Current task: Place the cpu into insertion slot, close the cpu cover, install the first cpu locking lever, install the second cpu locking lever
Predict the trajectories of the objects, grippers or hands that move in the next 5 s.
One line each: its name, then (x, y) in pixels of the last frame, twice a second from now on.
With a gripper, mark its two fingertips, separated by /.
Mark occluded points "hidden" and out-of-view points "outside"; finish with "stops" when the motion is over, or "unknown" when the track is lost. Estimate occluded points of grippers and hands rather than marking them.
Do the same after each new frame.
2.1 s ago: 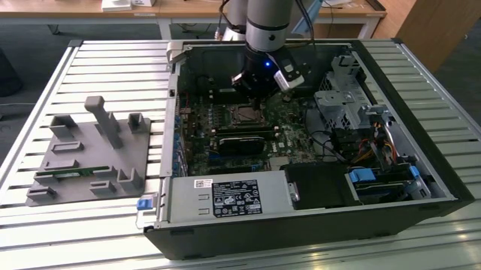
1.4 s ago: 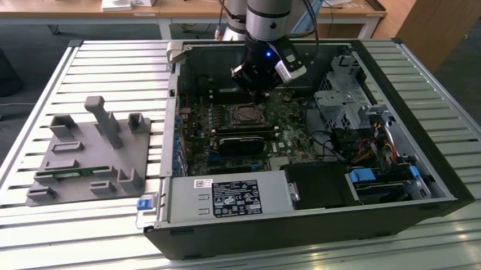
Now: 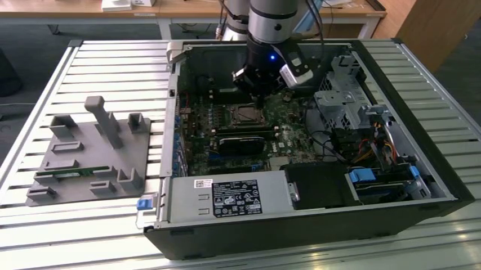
gripper: (258, 110)/(258, 110) (258, 113)/(257, 113) (257, 117)/(257, 117) (255, 120)/(255, 120) (248, 121)/(248, 121) (243, 122)/(243, 122) (242, 125)/(242, 125) (241, 126)/(241, 127) stops

